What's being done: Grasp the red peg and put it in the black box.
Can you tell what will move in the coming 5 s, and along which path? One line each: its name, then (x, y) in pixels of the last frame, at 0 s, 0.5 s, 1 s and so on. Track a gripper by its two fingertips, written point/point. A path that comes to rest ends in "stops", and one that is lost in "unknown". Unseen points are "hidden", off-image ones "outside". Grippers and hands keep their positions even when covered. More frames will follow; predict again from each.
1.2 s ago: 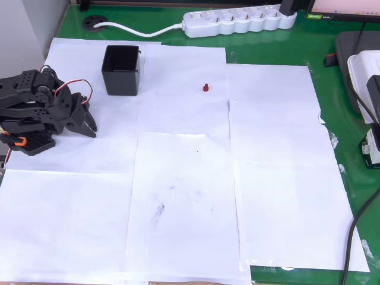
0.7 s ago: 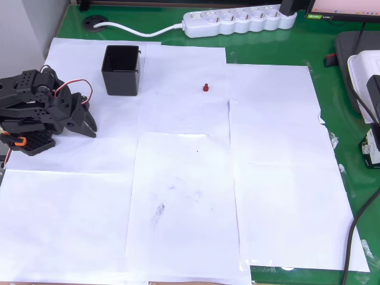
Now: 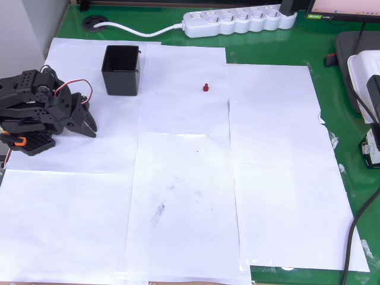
black robot gripper: (96, 137)/(97, 131) (93, 142)/(96, 135) (122, 136)/(124, 129) (154, 128)/(154, 122) (172, 124)/(172, 118) (181, 122)/(179, 117) (186, 112)/(184, 106) (192, 102)/(188, 93) (201, 98)/(193, 84) (208, 97)/(199, 81) (211, 96)/(202, 80)

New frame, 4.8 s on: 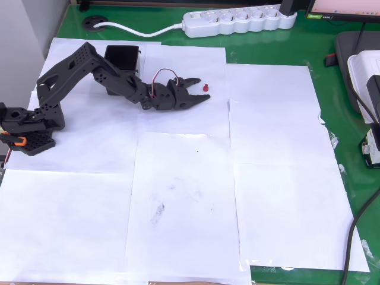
red peg: (206, 88) (206, 88) (208, 91) (207, 93) (202, 94) (149, 60) (117, 60) hidden hidden hidden hidden
black robot gripper: (210, 96)/(201, 80) (212, 96)/(203, 80) (213, 96)/(208, 86) (210, 96)/(208, 91) (205, 98)/(204, 93) (148, 65)/(147, 58) (116, 62)/(114, 56) (123, 62)/(120, 55) (118, 111)/(118, 104) (89, 135)/(90, 128) (97, 134)/(97, 128)

